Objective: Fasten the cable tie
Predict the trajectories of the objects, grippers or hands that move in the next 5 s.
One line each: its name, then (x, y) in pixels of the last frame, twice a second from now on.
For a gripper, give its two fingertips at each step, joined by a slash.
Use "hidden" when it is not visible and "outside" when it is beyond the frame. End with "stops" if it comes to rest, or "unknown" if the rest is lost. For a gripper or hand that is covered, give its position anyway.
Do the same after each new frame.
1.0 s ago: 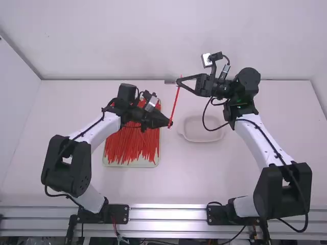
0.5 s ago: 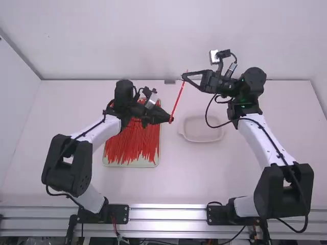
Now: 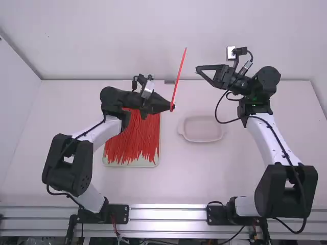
red cable tie: (178, 82) (181, 71) (183, 64) (190, 71) (199, 82) (201, 96) (202, 111) (201, 119) (198, 123) stops
robot's left gripper: (174, 106)/(174, 106) (178, 92)/(178, 92) (179, 90)/(179, 90) (181, 81)/(180, 96) (168, 90)/(172, 99) (158, 98)/(163, 106) (150, 96)/(157, 103) (145, 96)/(152, 103) (140, 100)/(149, 106) (132, 95)/(144, 102) (134, 97)/(146, 104)
robot's right gripper: (197, 69)/(197, 69) (180, 81)/(180, 80) (175, 81)/(175, 80) (176, 81)/(176, 81) (192, 91)/(192, 91) (199, 110)/(199, 110) (200, 118)/(200, 118) (198, 126)/(201, 127) (193, 128)/(209, 130) (194, 121)/(213, 122) (204, 120)/(224, 121)

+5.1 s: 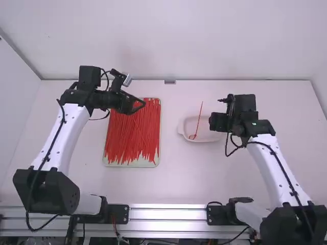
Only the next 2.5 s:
robot's left gripper: (133, 97)/(145, 104) (124, 98)/(135, 102) (108, 101)/(114, 102) (102, 119)/(102, 119) (104, 134)/(104, 134) (107, 142)/(107, 142)
robot's right gripper: (210, 119)/(229, 120) (227, 120)/(241, 120) (234, 126)/(239, 126) (232, 142)/(232, 142) (234, 141)/(234, 141) (236, 139)/(236, 139)

